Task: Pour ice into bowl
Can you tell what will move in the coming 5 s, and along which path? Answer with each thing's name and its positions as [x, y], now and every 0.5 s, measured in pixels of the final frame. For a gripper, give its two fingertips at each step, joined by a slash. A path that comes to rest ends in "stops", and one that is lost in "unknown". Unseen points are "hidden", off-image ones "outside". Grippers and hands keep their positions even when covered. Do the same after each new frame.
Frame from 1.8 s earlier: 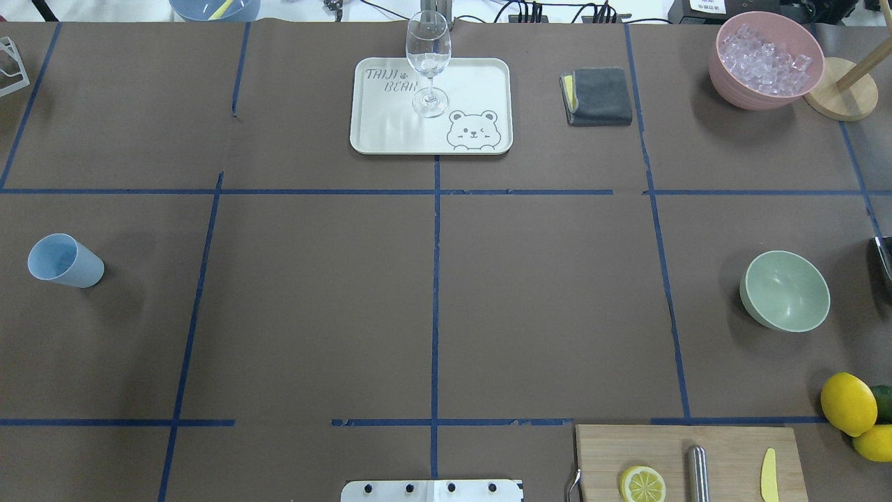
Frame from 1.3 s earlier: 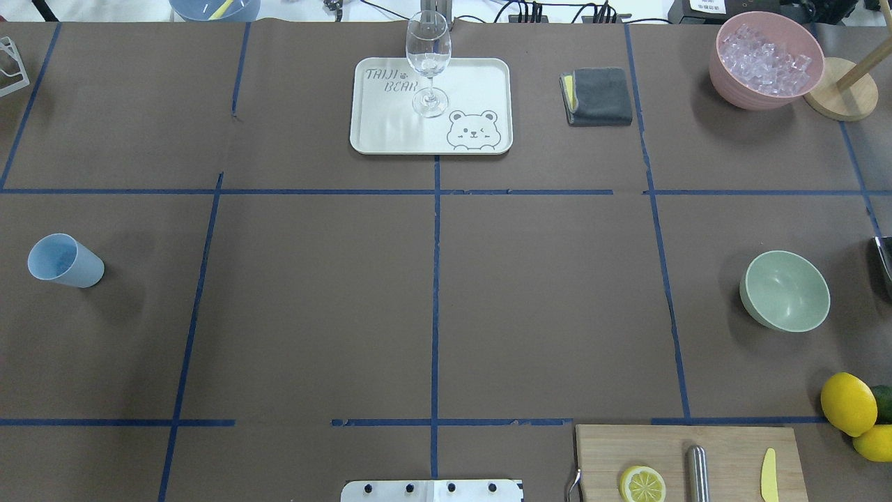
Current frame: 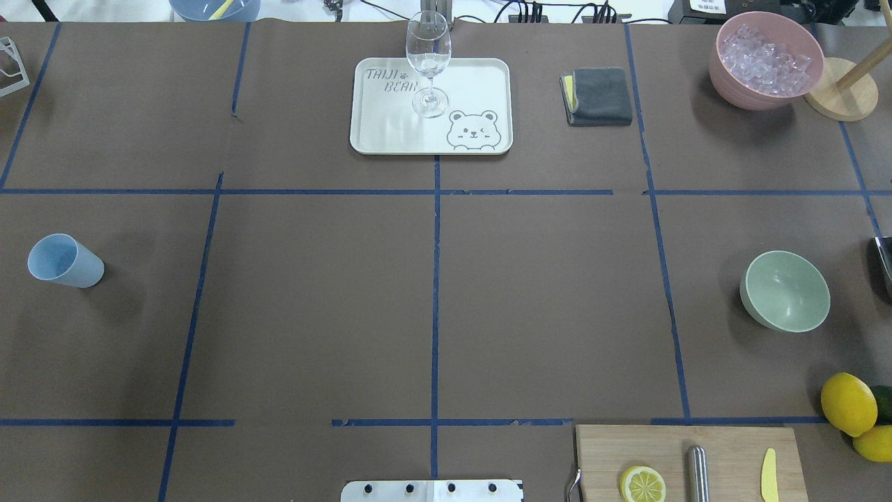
green bowl: [785, 291] [785, 291] [785, 291] [785, 291] [777, 290] [741, 265] [642, 242] [525, 251] [407, 266] [310, 264] [306, 265]
robot's right gripper: outside [822, 222]/[868, 210] [797, 269]/[839, 258] [789, 287]/[828, 276] [801, 282]/[806, 281] [773, 260]/[775, 259] [680, 238]/[682, 238] [569, 241]/[571, 241] [448, 268]/[451, 268] [351, 264]/[354, 265] [343, 269]/[347, 269]

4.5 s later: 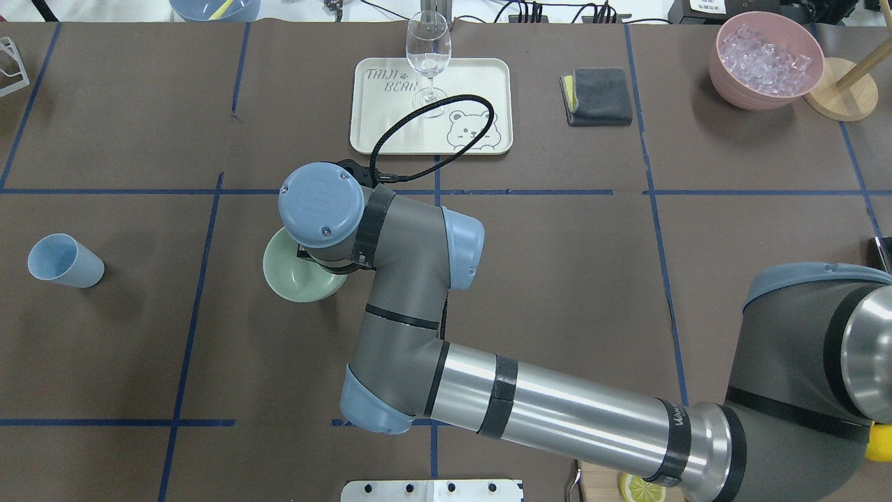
robot's left gripper: outside outside outside outside outside outside outside outside outside/[27, 213] outside/[31, 258] outside/[54, 285]
robot's right gripper: [350, 264]/[352, 265] [343, 269]/[347, 270] [333, 250]/[368, 252] [437, 168]/[490, 165] [641, 113]/[692, 101] [836, 132]/[885, 114] outside outside stops

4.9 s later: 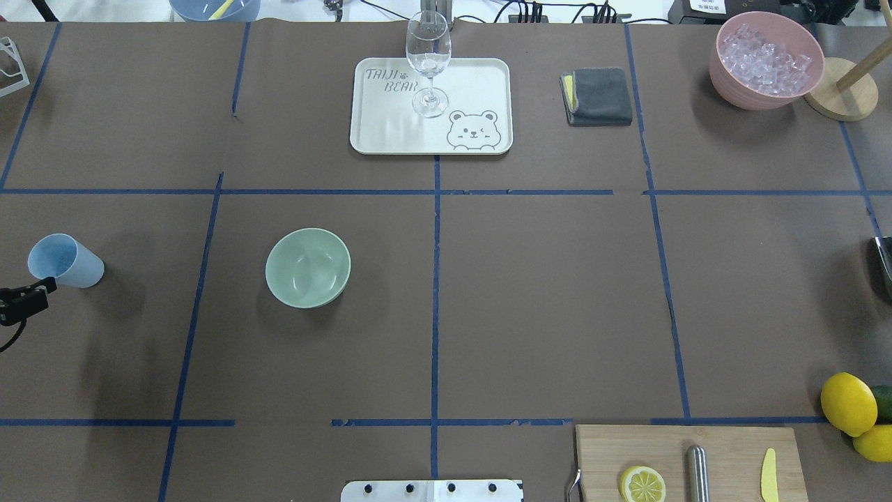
light blue cup: [65, 261] [65, 261] [65, 261] [65, 261] [65, 261] [65, 255] [64, 252] [63, 252] [65, 247] [84, 231] [116, 205]
robot's left gripper: outside/[52, 282] [15, 286]/[69, 292] [45, 283]/[95, 288] [63, 282]/[111, 287] [65, 276]/[113, 281] [44, 252]/[94, 260] [46, 250]/[96, 259] [48, 252]/[96, 260] [62, 247]/[99, 254] [78, 229]/[114, 242] [115, 198]/[150, 220]

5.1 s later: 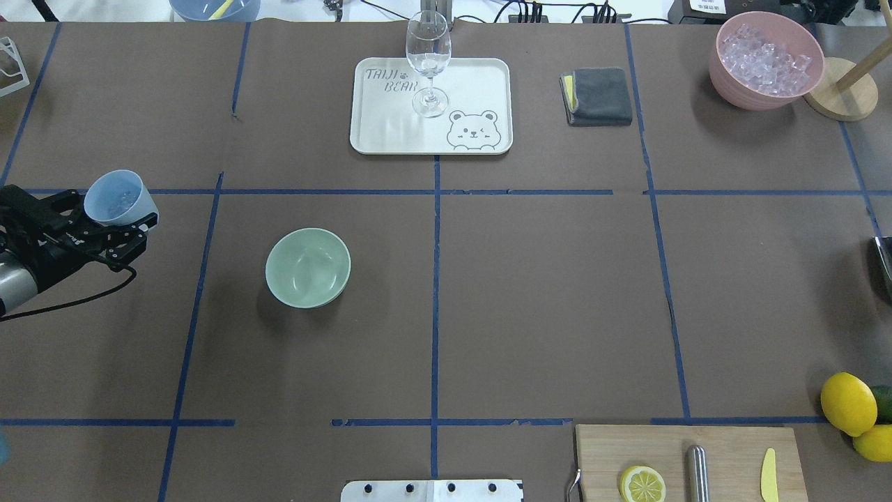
light blue cup: [121, 201] [156, 180] [190, 159] [224, 164] [248, 176] [257, 194] [263, 202] [265, 202] [261, 199] stops
ice cubes: [127, 206] [159, 185] [191, 163] [220, 167] [240, 175] [253, 197] [269, 212] [282, 221] [310, 263] [316, 274] [316, 275]
robot's left gripper: [120, 194]/[155, 217] [151, 177]/[184, 205] [182, 144]/[216, 174] [208, 144]/[238, 175] [229, 148]/[248, 180] [245, 171]/[255, 201] [258, 178]/[260, 205] [263, 179]/[258, 203] [261, 177]/[251, 199] stops

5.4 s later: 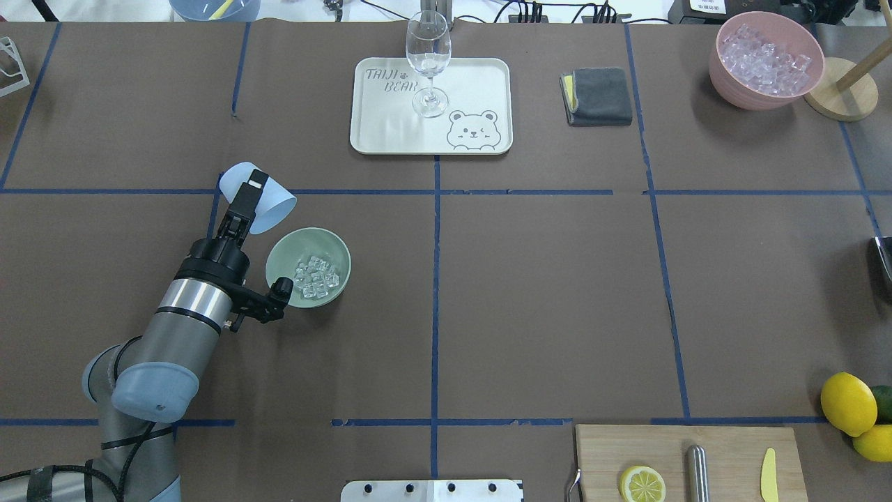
light blue cup: [258, 198] [250, 194] [245, 194] [247, 193] [244, 187] [144, 188] [103, 202] [68, 217] [49, 229] [58, 238] [69, 246]
robot's left gripper: [259, 175]/[249, 197] [244, 170]/[242, 193] [227, 167]/[249, 196] [243, 174]/[284, 200] [235, 181]/[275, 195] [139, 185]/[179, 196] [63, 209]/[104, 216] [45, 226]/[85, 229] [43, 229]/[82, 231] [54, 239]/[93, 242] [63, 247]/[102, 252]

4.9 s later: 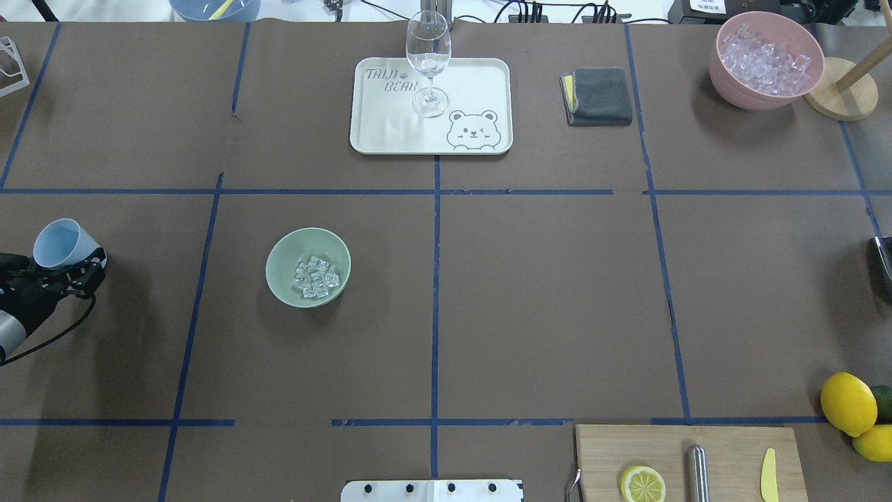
robot's left gripper: [63, 247]/[101, 251] [53, 249]/[105, 256] [47, 240]/[101, 251] [40, 235]/[94, 250] outside/[55, 222] outside outside outside stops
robot's right gripper: outside outside outside outside outside outside outside [832, 178]/[871, 166] [601, 204]/[653, 197] [413, 219]/[474, 217] [314, 229]/[372, 229]

